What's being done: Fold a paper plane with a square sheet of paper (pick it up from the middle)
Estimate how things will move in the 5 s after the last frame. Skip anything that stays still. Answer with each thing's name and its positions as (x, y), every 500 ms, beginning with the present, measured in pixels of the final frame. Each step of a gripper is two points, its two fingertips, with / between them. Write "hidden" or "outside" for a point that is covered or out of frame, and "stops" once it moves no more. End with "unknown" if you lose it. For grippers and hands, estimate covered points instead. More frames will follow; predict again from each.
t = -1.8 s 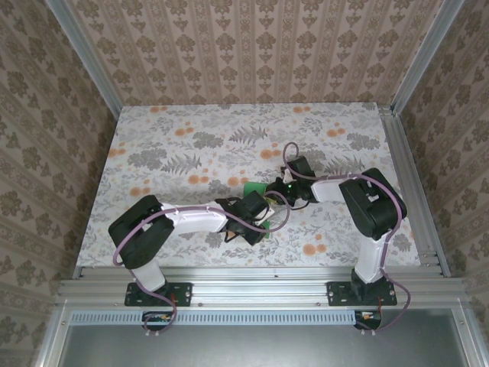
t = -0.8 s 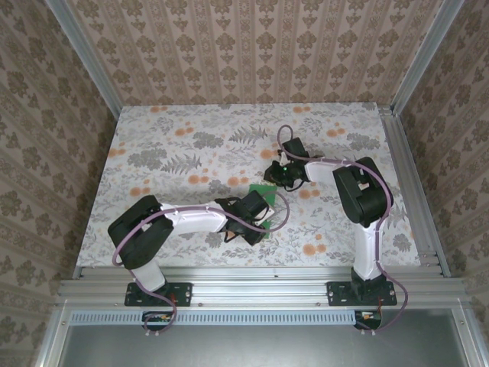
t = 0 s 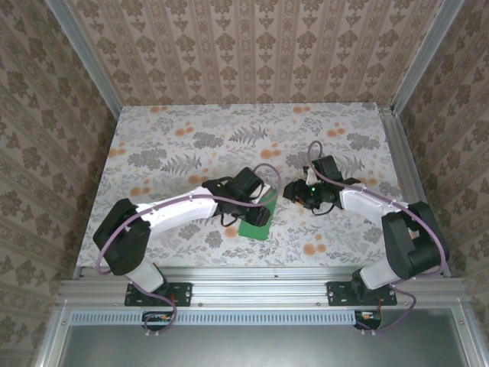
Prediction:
green folded paper: (259, 213) (259, 213) (259, 213) (259, 213) (255, 212) (251, 211) (248, 209) (250, 194) (249, 179) stops
robot's left gripper: (256, 214)/(265, 219) (230, 227)/(244, 227) (232, 229)/(246, 226) (238, 221)/(250, 219) (244, 225)/(252, 224) (245, 228)/(252, 227) (242, 220)/(250, 219) (220, 202)/(233, 198) (223, 200)/(234, 193) (228, 197)/(237, 190) (232, 193)/(238, 186)
robot's right gripper: (283, 196)/(292, 201) (270, 209)/(278, 213) (263, 222)/(270, 224) (263, 224)/(272, 228) (259, 220)/(266, 226) (254, 215)/(259, 220) (254, 216)/(255, 217) (256, 199)/(257, 199) (256, 181)/(256, 181) stops

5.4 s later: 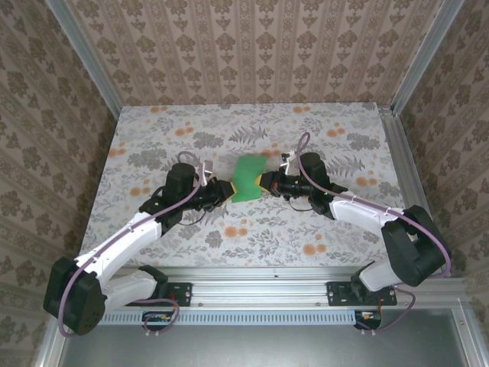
green folded paper: (248, 179) (255, 193) (264, 205) (275, 209) (281, 214) stops
robot's left gripper: (235, 191)/(236, 190) (241, 204)/(241, 204) (249, 220)/(249, 220) (258, 219)/(258, 219) (260, 224)/(261, 224) (268, 222)/(268, 222) (277, 223)/(277, 223) (283, 223)/(283, 223) stops
robot's right gripper: (256, 183)/(256, 183) (256, 188)/(257, 189) (266, 213)/(271, 216) (282, 216)/(290, 219) (289, 215)/(297, 219) (289, 217)/(297, 221) stops

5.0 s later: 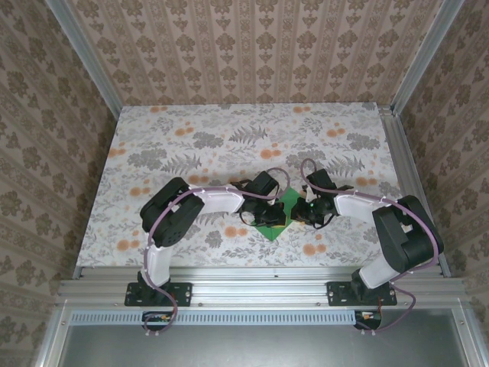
robot's left gripper: (283, 226)/(283, 226) (284, 226)/(284, 226) (285, 226)/(285, 226) (281, 225)/(289, 224) (282, 224)/(287, 224) (284, 224)/(285, 224) (285, 224)/(285, 224) (284, 224)/(284, 224) (279, 222)/(279, 222) (275, 228)/(275, 228) (274, 234)/(274, 234)
robot's right gripper: (291, 219)/(295, 220) (291, 219)/(295, 220) (291, 219)/(295, 220) (292, 219)/(296, 220) (296, 217)/(299, 218) (289, 215)/(292, 218) (286, 217)/(290, 220) (286, 218)/(286, 218) stops

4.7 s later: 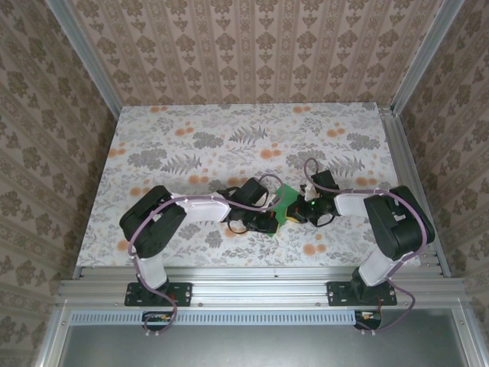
robot's left gripper: (276, 231)/(276, 231) (274, 234)/(274, 234) (275, 235)/(275, 235) (276, 234)/(276, 234) (276, 233)/(276, 233) (274, 229)/(274, 229) (274, 221)/(274, 221) (272, 215)/(272, 215) (272, 210)/(272, 210) stops
robot's right gripper: (285, 217)/(285, 217) (285, 217)/(285, 217) (285, 216)/(287, 217) (291, 210)/(296, 213) (279, 218)/(281, 219) stops

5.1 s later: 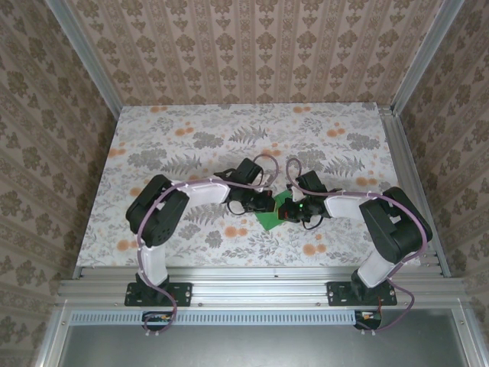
robot's left gripper: (273, 210)/(273, 210) (276, 213)/(276, 213) (277, 210)/(277, 210) (277, 208)/(277, 208) (281, 187)/(281, 187) (273, 186)/(273, 186) (277, 204)/(277, 204) (278, 212)/(279, 212) (279, 204)/(280, 204) (276, 197)/(276, 197) (274, 225)/(274, 225)

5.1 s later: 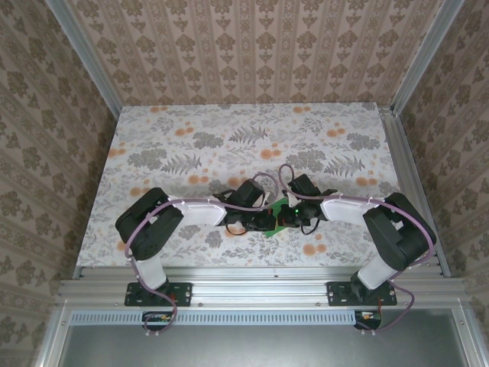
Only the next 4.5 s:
green folded paper: (278, 216) (278, 217) (277, 218) (279, 217) (281, 216) (282, 216) (282, 216) (280, 214) (277, 208) (276, 205)
robot's left gripper: (274, 228)/(274, 228) (275, 233)/(275, 233) (275, 238)/(275, 238) (269, 232)/(271, 232) (263, 212)/(271, 211) (267, 217)/(275, 216) (268, 217)/(276, 215) (260, 214)/(269, 211) (266, 208)/(274, 203) (272, 205)/(277, 199)
robot's right gripper: (279, 224)/(280, 224) (280, 224)/(281, 224) (280, 225)/(281, 225) (280, 225)/(281, 225) (286, 218)/(290, 219) (287, 222)/(295, 225) (280, 223)/(283, 225) (277, 220)/(277, 220) (275, 212)/(276, 212) (275, 208)/(276, 209)

